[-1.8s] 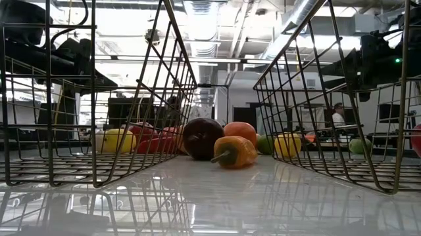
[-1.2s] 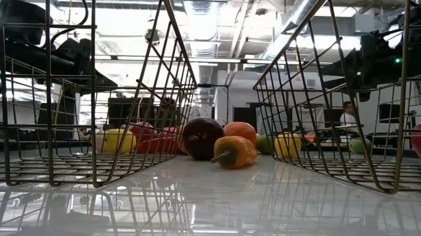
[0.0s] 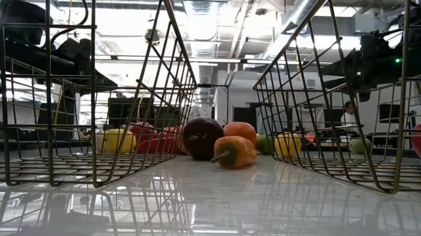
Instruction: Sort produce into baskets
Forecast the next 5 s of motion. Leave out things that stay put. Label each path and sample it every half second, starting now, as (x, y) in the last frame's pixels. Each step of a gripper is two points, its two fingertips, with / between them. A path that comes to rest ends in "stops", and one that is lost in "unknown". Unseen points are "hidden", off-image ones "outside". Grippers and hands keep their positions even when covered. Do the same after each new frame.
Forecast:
red apple with green leaf: (141, 136) (141, 136) (141, 136) (141, 136) (141, 136) (142, 136) (146, 134) (150, 120) (151, 65) (125, 23) (80, 75)
robot's left gripper: (118, 87)/(118, 87) (118, 87)/(118, 87) (118, 86)/(118, 86) (122, 72)/(122, 72) (137, 86)/(138, 85) (139, 114)/(149, 108) (139, 140)/(152, 138) (146, 131)/(157, 128) (155, 72)/(154, 62) (141, 30)/(120, 19) (129, 36)/outside
robot's right gripper: (318, 74)/(322, 87) (318, 74)/(322, 87) (318, 74)/(322, 87) (320, 56)/(321, 79) (312, 36)/(315, 59) (278, 37)/(289, 54) (265, 36)/(275, 54) (266, 38)/(276, 56) (267, 40)/(277, 57) stops

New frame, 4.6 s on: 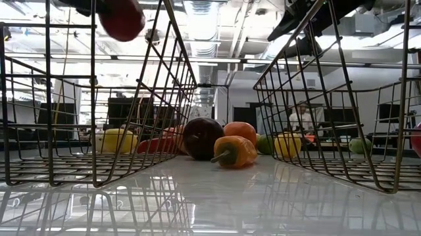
red apple with green leaf: (122, 18) (74, 84) (11, 124) (7, 123) (8, 123) (8, 123) (11, 123) (14, 123) (27, 127) stops
white garlic bulb: (103, 142) (103, 142) (103, 142) (103, 142) (103, 142) (103, 142) (127, 114) (160, 76) (215, 41) (270, 26) (301, 17)
robot's left gripper: (137, 30)/(114, 16) (130, 42)/(110, 1) (108, 85)/(109, 75) (99, 118)/(98, 114) (115, 132)/(103, 131) (110, 142)/(93, 142) (117, 130)/(110, 129) (153, 81)/(150, 78) (211, 42)/(208, 31) (268, 38)/(272, 22) (300, 23)/(309, 5)
robot's right gripper: (267, 41)/(277, 58) (265, 42)/(275, 60) (265, 41)/(275, 59) (264, 40)/(275, 59) (264, 40)/(274, 58) (264, 40)/(274, 58) (264, 40)/(274, 58) (263, 35)/(272, 55) (272, 48)/(283, 68) (281, 31)/(290, 54) (295, 5)/(299, 32)

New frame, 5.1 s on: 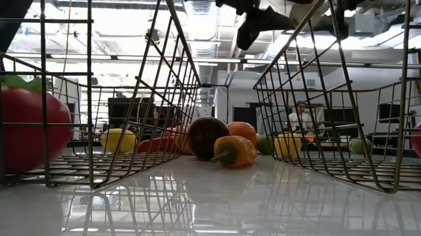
white garlic bulb: (307, 14) (307, 17) (335, 64) (363, 112) (386, 149) (386, 149) (386, 149) (386, 149) (394, 149) (402, 148) (410, 147)
red bell pepper: (174, 138) (174, 138) (174, 138) (174, 138) (174, 138) (174, 138) (181, 128) (217, 77) (264, 97) (311, 118) (358, 139)
robot's left gripper: (300, 25)/(309, 6) (299, 28)/(309, 9) (278, 38)/(295, 9) (218, 69)/(224, 60) (179, 104)/(186, 103) (172, 129)/(184, 131) (175, 136)/(184, 138) (215, 81)/(225, 68) (257, 28)/outside (264, 22)/outside (223, 3)/outside
robot's right gripper: (296, 3)/(300, 30) outside/(299, 24) (298, 0)/(301, 28) (284, 18)/(290, 43) (277, 12)/(283, 38) (278, 12)/(284, 38) (278, 12)/(284, 38) (283, 9)/(288, 34) (284, 8)/(289, 33) (285, 5)/(289, 31) (288, 40)/(296, 61)

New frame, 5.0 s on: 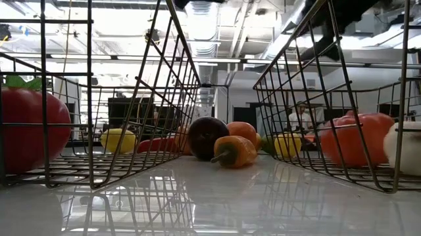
red apple with green leaf: (25, 128) (25, 128) (25, 128) (25, 128) (25, 128) (25, 128) (25, 128) (24, 128) (19, 127) (9, 125) (7, 126)
white garlic bulb: (410, 147) (401, 148) (393, 149) (386, 149) stops
golden yellow lemon: (249, 142) (249, 142) (249, 142) (250, 140) (252, 131) (225, 69) (178, 64) (118, 127) (85, 135) (76, 137) (72, 138)
bright yellow lemon: (118, 141) (118, 141) (118, 141) (118, 141) (118, 141) (118, 141) (118, 141) (118, 141) (119, 141) (121, 142) (130, 126)
robot's left gripper: (223, 3)/outside (168, 30)/(180, 6) (132, 51)/(144, 29) (127, 52)/(140, 32) (128, 50)/(141, 33) (130, 49)/(143, 26) (151, 43)/(162, 18) (133, 68)/(146, 45) (104, 120)/(121, 110) (118, 139)/(138, 133) (127, 138)/(137, 136)
robot's right gripper: (288, 40)/(296, 61) (270, 99)/(280, 111) (237, 121)/(253, 127) (239, 138)/(253, 141) (245, 134)/(253, 137) (218, 51)/(221, 61) (193, 5)/(194, 26) (176, 19)/(190, 46) (191, 13)/(204, 30) (195, 18)/(205, 33) (207, 33)/(215, 45)

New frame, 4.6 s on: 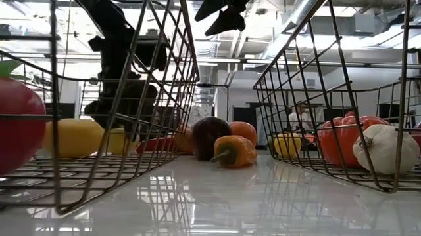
bright yellow lemon: (121, 142) (133, 122) (149, 41) (131, 82) (136, 126) (141, 141) stops
orange-brown potato: (191, 140) (191, 140) (191, 140) (191, 140) (191, 140) (191, 140) (191, 140) (195, 140) (211, 80) (213, 8) (286, 27)
round orange fruit: (239, 137) (239, 137) (239, 137) (239, 137) (239, 137) (239, 137) (239, 137) (239, 137) (259, 138) stops
robot's left gripper: (117, 145)/(135, 141) (132, 131)/(141, 129) (169, 42)/(171, 24) (144, 28)/outside (160, 31)/(169, 1) (152, 12)/outside outside outside (105, 25)/outside (135, 37)/(140, 13) (135, 32)/(135, 6)
robot's right gripper: (197, 20)/(206, 35) (208, 33)/(216, 45) (218, 22)/(228, 36) (216, 24)/(228, 39) (211, 59)/(215, 76) (205, 98)/(201, 106) (190, 122)/(187, 124) (197, 136)/(196, 136) (202, 71)/(202, 76) outside/(208, 12) (275, 22)/(280, 42)

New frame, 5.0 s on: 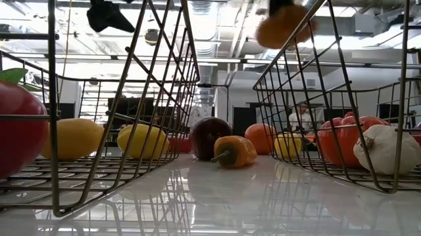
red bell pepper: (354, 140) (360, 134) (397, 140) (403, 142) stops
orange-brown potato: (286, 27) (309, 109) (306, 134) (306, 138) (306, 138) (306, 138) (305, 138) (304, 138) (304, 138) (304, 138) (320, 139)
red chili pepper: (162, 145) (162, 145) (162, 145) (162, 145) (161, 145) (164, 108) hidden hidden (226, 7) (282, 27) (291, 90)
robot's left gripper: (135, 32)/(135, 6) (146, 81)/(154, 71) (169, 126)/(181, 120) (179, 140)/(190, 140) (172, 146)/(177, 146) (178, 118)/(183, 114) outside outside (247, 7)/outside (287, 28)/(292, 16) (284, 43)/(295, 19)
robot's right gripper: (275, 22)/(280, 42) (303, 38)/(313, 60) (299, 7)/(311, 35) (296, 14)/(305, 39) (295, 16)/(303, 40) (284, 14)/(293, 38) (246, 8)/(256, 31) (235, 2)/(245, 26) outside/(243, 1) outside outside

